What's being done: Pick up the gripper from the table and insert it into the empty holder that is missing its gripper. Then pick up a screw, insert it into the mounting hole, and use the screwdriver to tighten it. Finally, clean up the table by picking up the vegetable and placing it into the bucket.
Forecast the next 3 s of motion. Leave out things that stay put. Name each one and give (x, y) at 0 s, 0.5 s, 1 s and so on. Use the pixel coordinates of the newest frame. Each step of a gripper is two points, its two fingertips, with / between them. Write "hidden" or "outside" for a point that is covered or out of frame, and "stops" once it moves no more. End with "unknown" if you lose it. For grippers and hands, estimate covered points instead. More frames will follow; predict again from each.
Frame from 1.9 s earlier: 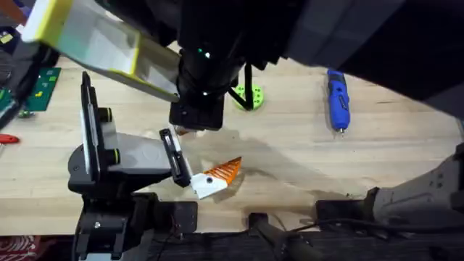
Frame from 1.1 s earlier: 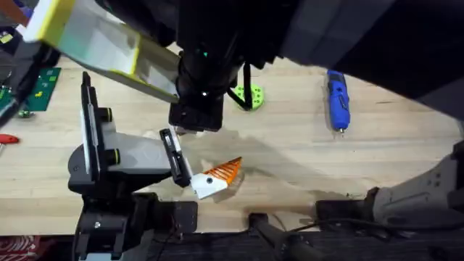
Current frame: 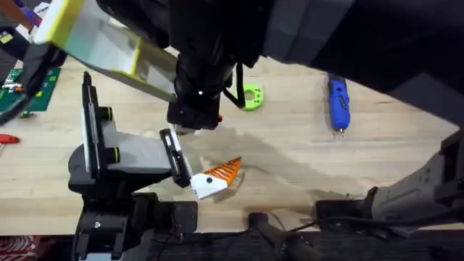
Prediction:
right gripper: (183, 133)/(185, 127) (183, 132)/(184, 126) (183, 132)/(184, 126) (183, 132)/(184, 126) (184, 138)/(187, 120) (186, 143)/(193, 105) (188, 129)/(200, 82)

